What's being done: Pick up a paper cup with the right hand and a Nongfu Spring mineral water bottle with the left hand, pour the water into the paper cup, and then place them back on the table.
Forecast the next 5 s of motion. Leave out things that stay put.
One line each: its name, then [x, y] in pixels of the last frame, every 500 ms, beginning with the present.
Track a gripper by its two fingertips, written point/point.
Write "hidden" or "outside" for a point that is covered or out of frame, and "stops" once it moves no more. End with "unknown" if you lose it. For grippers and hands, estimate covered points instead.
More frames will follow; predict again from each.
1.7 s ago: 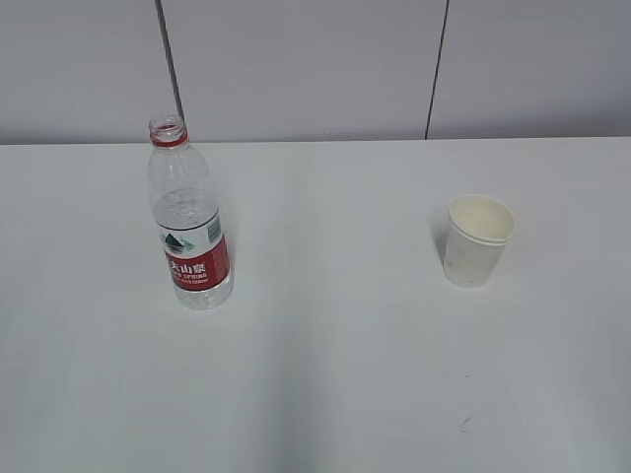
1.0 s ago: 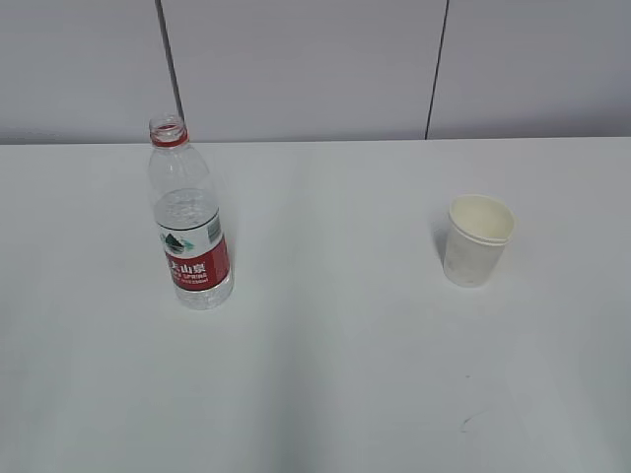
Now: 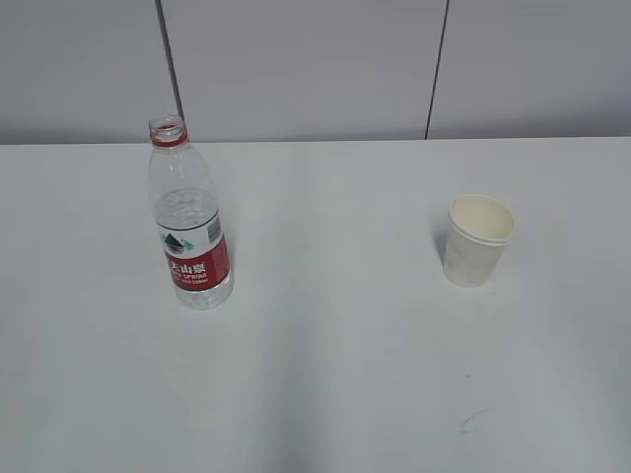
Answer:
robot's left gripper: outside outside outside outside outside outside/[35, 163] [20, 213]/[64, 228] [39, 220]/[81, 234] [39, 218]/[81, 233] [39, 218]/[81, 233] [58, 240]/[98, 257]
robot's right gripper: outside outside outside outside outside outside [591, 251]/outside [547, 286]/[600, 277] [545, 290]/[597, 282] [544, 289]/[596, 281] [536, 293]/[587, 282]

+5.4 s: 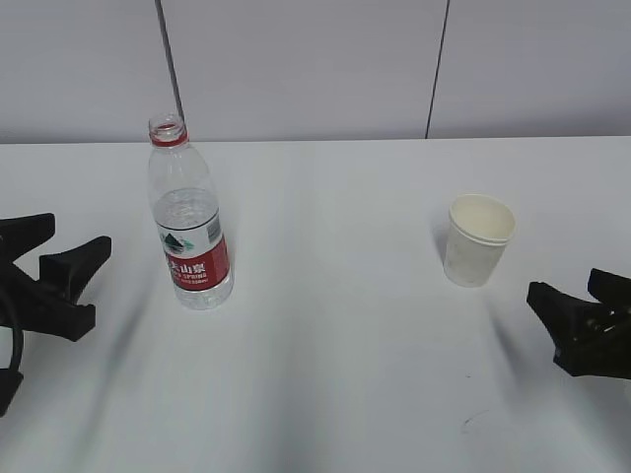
white paper cup: [477, 240] [477, 240] [477, 240] [478, 236] [475, 229] [470, 224] [469, 224] [469, 225] [470, 225] [470, 225] [455, 230]
robot's left gripper: [58, 228]/[98, 244] [58, 228]/[98, 244] [58, 228]/[98, 244] [58, 229]/[98, 243] [58, 229]/[98, 244] [59, 229]/[99, 243] [71, 234]/[116, 253] [105, 272]/[152, 295] [159, 251]/[201, 274] [190, 232]/[229, 250] [198, 234]/[224, 246]
robot's right gripper: [537, 292]/[589, 282] [524, 286]/[580, 275] [493, 271]/[543, 262] [459, 260]/[502, 251] [446, 246]/[486, 236] [441, 233]/[480, 223] [446, 232]/[475, 225] stops

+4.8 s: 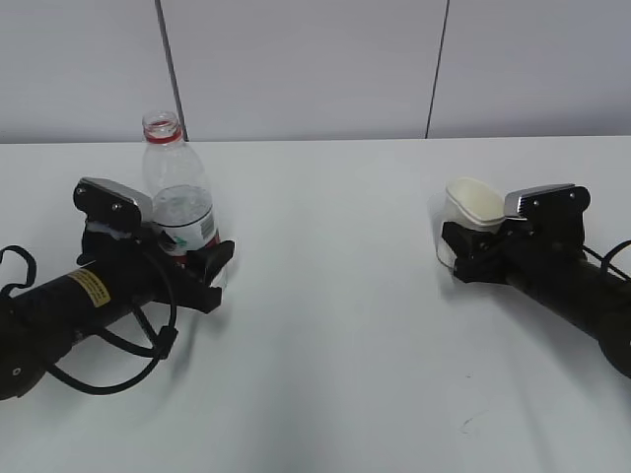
clear water bottle with red label: [183, 213] [183, 202] [183, 192] [179, 190] [174, 190] [171, 190] [166, 190] [166, 192] [164, 186] stops
white paper cup: [470, 225] [432, 239] [395, 253] [363, 254] [333, 250] [312, 250] [311, 254] [290, 269] [286, 272] stops
robot's left gripper: [195, 234]/[226, 248] [198, 234]/[223, 246] [195, 214]/[221, 229] [184, 193]/[209, 215] [175, 186]/[196, 214] [169, 187]/[188, 217] [162, 184]/[179, 215] [156, 181]/[171, 213] [152, 165]/[164, 198] [148, 158]/[157, 192] [143, 152]/[151, 186]
robot's right gripper: [448, 231]/[477, 224] [417, 251]/[441, 239] [383, 270]/[402, 253] [332, 266]/[349, 244] [308, 260]/[322, 238] [299, 264]/[310, 242] [299, 268]/[309, 246] [280, 284]/[290, 260] [275, 288]/[285, 263] stops

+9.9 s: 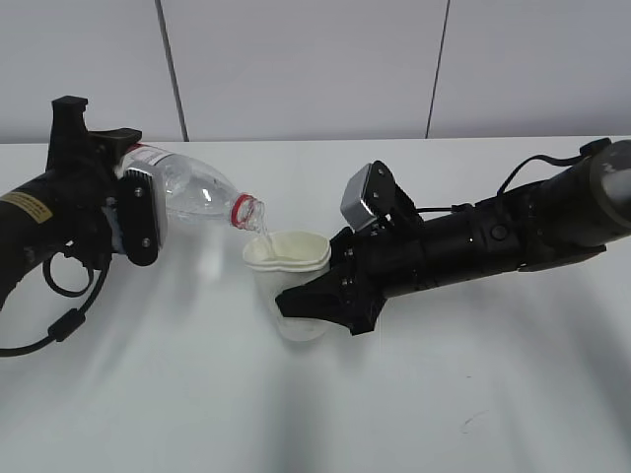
clear water bottle with red label: [169, 182] [170, 182] [172, 181] [171, 175] [160, 163] [138, 156] [118, 158] [138, 167] [154, 168] [148, 173] [148, 181]
white paper cup: [291, 285] [290, 279] [290, 272] [290, 259] [294, 237] [301, 219] [309, 206] [343, 175] [377, 175] [394, 175] [399, 187]
robot's left gripper: [137, 140]/[142, 173] [144, 140]/[149, 174] [142, 140]/[149, 174] [142, 144]/[152, 178] [127, 156]/[152, 184] [125, 183]/[159, 198] [127, 189]/[163, 190] [145, 198]/[179, 202] [161, 192]/[193, 198] [146, 196]/[177, 202] [149, 197]/[180, 204]
robot's right gripper: [283, 301]/[292, 274] [283, 301]/[292, 274] [281, 292]/[292, 267] [279, 277]/[292, 253] [280, 247]/[296, 227] [286, 237]/[305, 219] [291, 215]/[313, 202] [323, 180]/[349, 172] [364, 178]/[393, 174] [374, 180]/[404, 175] [381, 197]/[410, 194]

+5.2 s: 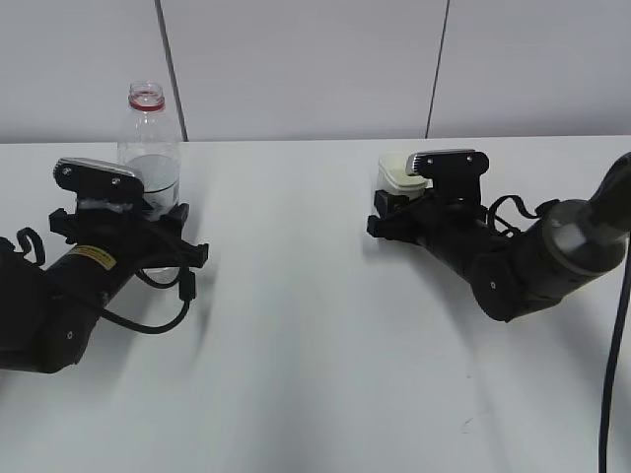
clear water bottle with red label: [150, 184] [155, 179] [149, 177] [140, 176] [134, 173] [133, 173] [133, 173] [133, 173] [133, 173] [128, 176] [120, 177]
robot's left gripper: [153, 203]/[183, 210] [158, 194]/[187, 200] [148, 192]/[178, 197] [140, 192]/[177, 197] [138, 198]/[177, 204] [136, 199]/[175, 204] [136, 199]/[175, 204] [135, 199]/[174, 204] [135, 199]/[174, 204] [131, 203]/[172, 209] [117, 192]/[160, 197]
robot's right gripper: [381, 199]/[410, 196] [380, 199]/[409, 195] [377, 200]/[406, 196] [375, 200]/[404, 196] [374, 200]/[403, 196] [374, 198]/[403, 193] [370, 193]/[407, 187] [371, 195]/[409, 189] [377, 215]/[416, 208] [394, 215]/[436, 207] [400, 212]/[443, 202]

